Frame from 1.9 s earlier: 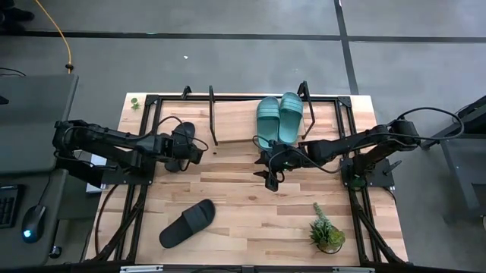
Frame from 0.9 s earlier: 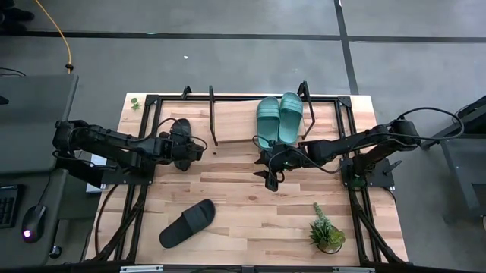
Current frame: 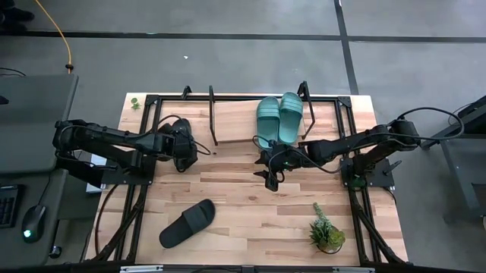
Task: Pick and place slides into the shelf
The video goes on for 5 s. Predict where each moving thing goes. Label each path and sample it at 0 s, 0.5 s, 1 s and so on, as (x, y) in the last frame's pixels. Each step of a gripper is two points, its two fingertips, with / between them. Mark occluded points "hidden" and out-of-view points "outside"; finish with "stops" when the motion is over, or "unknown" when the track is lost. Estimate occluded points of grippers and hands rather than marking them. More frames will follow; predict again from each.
black slide sandal: (182, 145) (182, 145) (182, 144) (182, 144) (182, 144) (182, 144) (182, 143) (187, 140) (188, 136) (194, 125) (210, 121)
robot's left gripper: (182, 139)/(187, 145) (182, 136)/(187, 143) (184, 135)/(188, 142) (183, 133)/(187, 140) (180, 131)/(185, 137) (183, 134)/(183, 135) (182, 133)/(182, 133) (184, 128)/(184, 128) (185, 126)/(185, 126) (191, 114)/(191, 114) (205, 98)/(205, 98)

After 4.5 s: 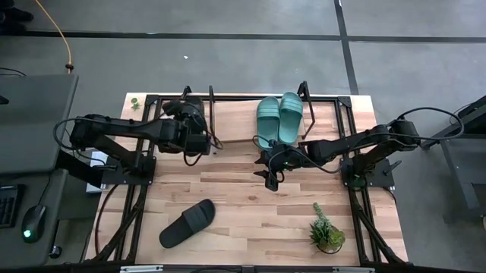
black slide sandal: (194, 125) (210, 121) (225, 117) (236, 113) (232, 115) (228, 118) (223, 121) stops
robot's left gripper: (191, 114)/(191, 114) (205, 98)/(205, 98) (225, 100)/(225, 100) (233, 101)/(233, 101) (230, 104)/(230, 104) (228, 106)/(228, 106) (223, 111)/(223, 111) (224, 113)/(225, 115) (226, 112)/(227, 120) (225, 115)/(226, 123) (228, 125)/(229, 133)
robot's right gripper: (254, 173)/(255, 164) (254, 173)/(255, 164) (254, 173)/(255, 164) (254, 173)/(255, 164) (254, 176)/(255, 166) (254, 171)/(254, 161) (254, 160)/(255, 151) (254, 160)/(255, 151) (255, 161)/(256, 151) stops

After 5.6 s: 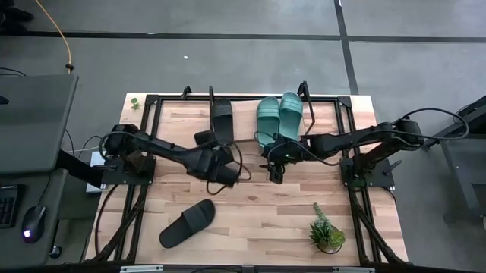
black slide sandal: (188, 224) (188, 224) (188, 224) (188, 224) (188, 224) (188, 224) (188, 224) (189, 222) (193, 217) (198, 207) (206, 195)
robot's left gripper: (213, 145)/(216, 153) (202, 164)/(206, 172) (193, 183)/(200, 191) (183, 200)/(191, 206) (185, 220)/(192, 224) (186, 227)/(192, 231) (185, 225)/(192, 229) (192, 221)/(198, 224) (202, 216)/(203, 217) (208, 208)/(208, 208) (214, 198)/(214, 198)
robot's right gripper: (260, 166)/(261, 156) (260, 178)/(260, 168) (259, 192)/(258, 181) (261, 197)/(260, 186) (261, 197)/(260, 187) (261, 197)/(260, 186) (261, 198)/(260, 187) (261, 196)/(260, 185) (261, 196)/(260, 185) (259, 195)/(259, 184) (252, 193)/(253, 182)

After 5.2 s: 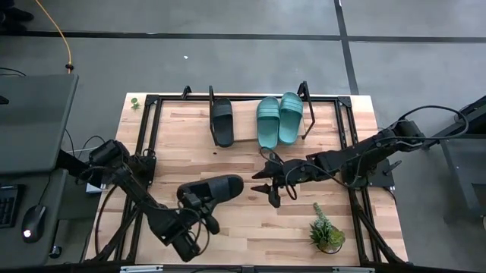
black slide sandal: (210, 190) (219, 184) (219, 183) (220, 182) (225, 177) (233, 163) (242, 145) (247, 140) (249, 131) (253, 131) (250, 136)
robot's left gripper: (221, 195)/(221, 195) (231, 190)/(232, 191) (233, 188)/(234, 189) (234, 190)/(235, 191) (227, 184)/(233, 191) (222, 179)/(229, 187) (222, 179)/(228, 187) (221, 180)/(227, 188) (216, 176)/(222, 184) (214, 161)/(220, 169) (222, 158)/(224, 166)
robot's right gripper: (251, 189)/(252, 179) (250, 184)/(251, 175) (250, 182)/(251, 175) (250, 177)/(250, 177) (252, 168)/(252, 168) (258, 154)/(258, 154) (264, 129)/(264, 129) (259, 121)/(259, 121) (262, 110)/(262, 110) (264, 110)/(264, 110) (264, 115)/(264, 115)

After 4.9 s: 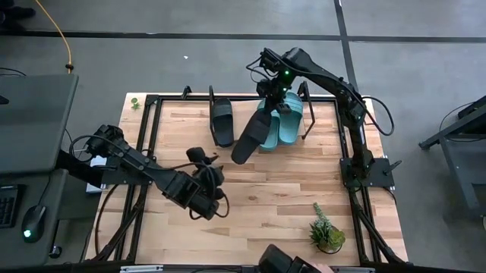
black slide sandal: (253, 135) (241, 138) (238, 137) (235, 139) (232, 140) (231, 140) (230, 139) (230, 140) (229, 144) stops
robot's left gripper: (219, 156)/(222, 165) (226, 162)/(226, 170) (223, 165)/(220, 172) (221, 159)/(215, 170) (220, 152)/(216, 161) (212, 153)/(208, 163) (206, 152)/(201, 161) (204, 155)/(201, 161) (206, 153)/(204, 159) (207, 154)/(205, 158) (211, 160)/(211, 161)
robot's right gripper: (265, 114)/(265, 114) (259, 115)/(259, 115) (259, 115)/(259, 115) (257, 118)/(257, 118) (255, 124)/(255, 124) (256, 123)/(256, 122) (255, 124)/(255, 124) (255, 121)/(255, 121) (254, 127)/(254, 127) stops

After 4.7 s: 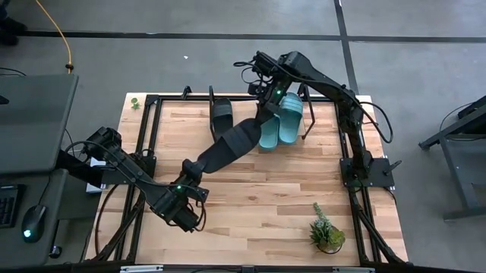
black slide sandal: (230, 146) (231, 146) (233, 139) (235, 131) (237, 127) (238, 125) (238, 124) (241, 123) (243, 122) stops
robot's left gripper: (209, 158)/(208, 159) (212, 160)/(212, 161) (213, 164)/(213, 165) (223, 151)/(223, 152) (226, 136)/(226, 137) (230, 135)/(230, 136) (232, 136)/(233, 137) (236, 132)/(236, 133) (237, 136)/(238, 137) (243, 137)/(245, 142) (240, 137)/(242, 145)
robot's right gripper: (254, 128)/(254, 127) (255, 126)/(255, 125) (259, 117)/(260, 111) (267, 100)/(270, 93) (273, 93)/(276, 86) (270, 101)/(272, 93) (268, 109)/(270, 100) (266, 115)/(267, 106) (266, 117)/(267, 108) stops

